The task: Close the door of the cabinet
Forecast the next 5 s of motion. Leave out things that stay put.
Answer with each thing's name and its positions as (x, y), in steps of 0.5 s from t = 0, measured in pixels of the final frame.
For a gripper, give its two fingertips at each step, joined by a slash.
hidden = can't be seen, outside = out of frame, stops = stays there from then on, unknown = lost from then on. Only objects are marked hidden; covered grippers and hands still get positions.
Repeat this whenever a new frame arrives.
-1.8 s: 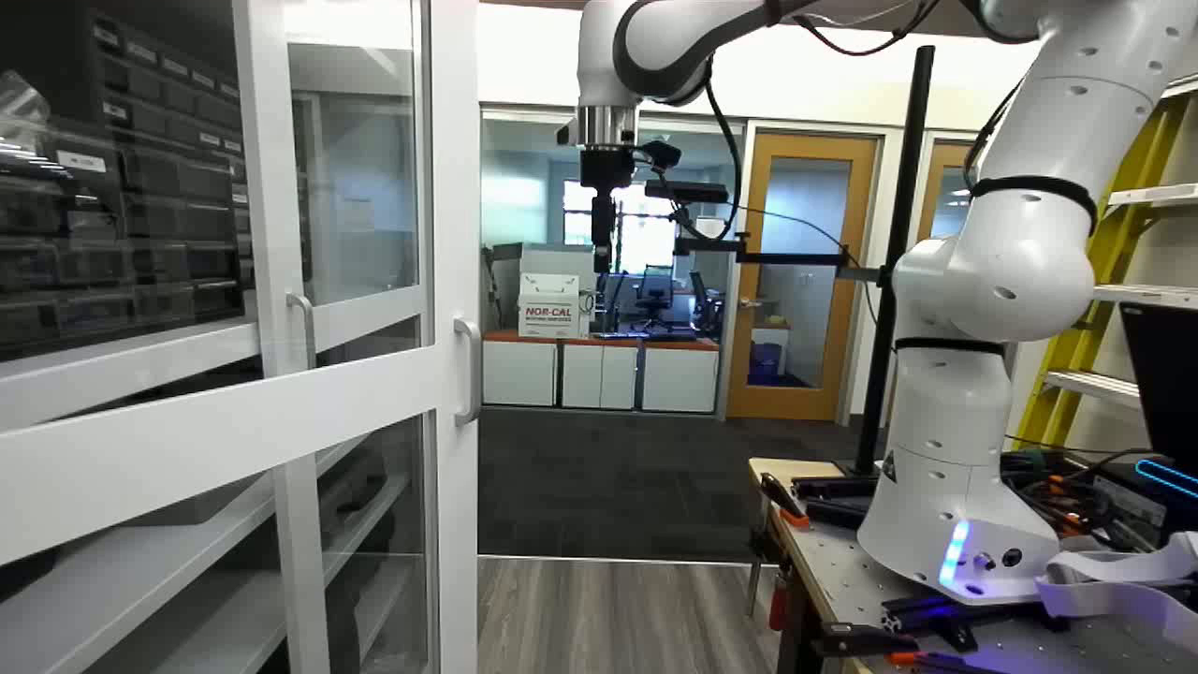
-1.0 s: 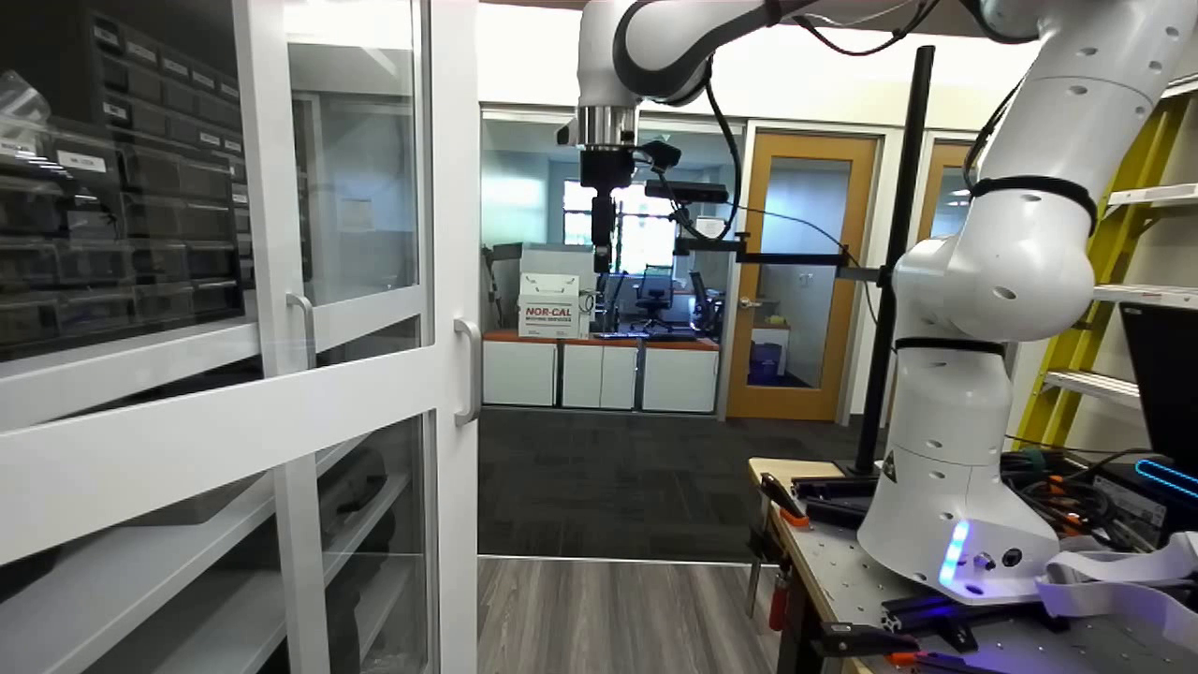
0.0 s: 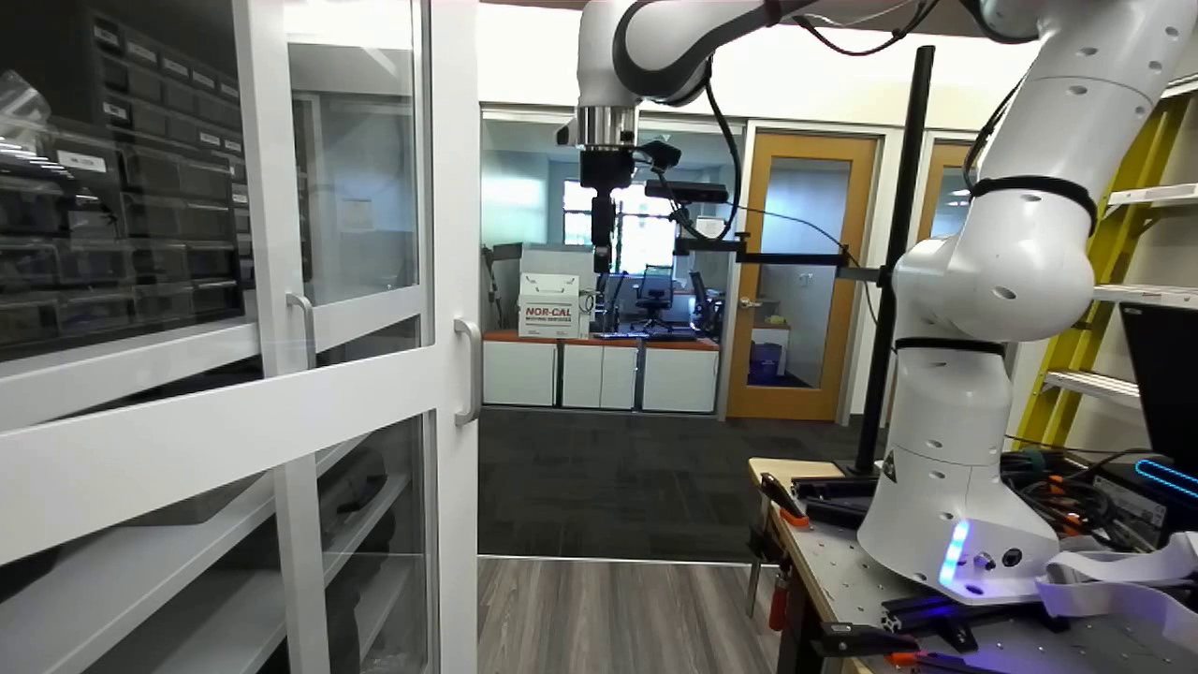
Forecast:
gripper: (605, 262)/(601, 272) (603, 267)/(594, 278) (601, 275)/(581, 285) (591, 279)/(564, 287) (598, 273)/(573, 281) (576, 265)/(546, 271) (561, 285)/(524, 284) (544, 313)/(504, 314) (524, 327)/(482, 330) (509, 341)/(469, 352) (481, 354)/(453, 364)

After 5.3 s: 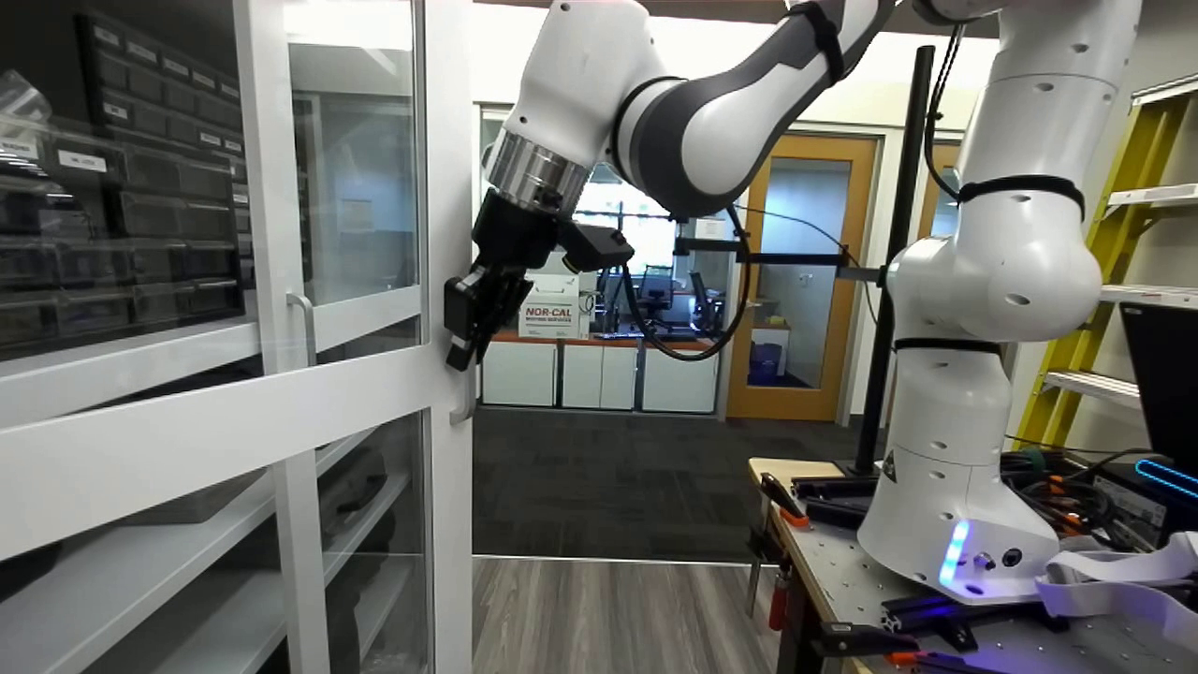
white-framed glass cabinet door: (234, 346) (228, 346) (218, 346) (196, 346) (171, 346) (153, 346) (141, 346) stops
gripper: (468, 358)/(454, 364) (462, 359)/(454, 363) (435, 354)/(426, 357) (389, 348)/(380, 351) (340, 343)/(331, 346) (296, 339)/(288, 343) (269, 338)/(261, 341) (272, 337)/(258, 344) (285, 329)/(255, 348) (321, 328)/(291, 350) (377, 311)/(352, 329)

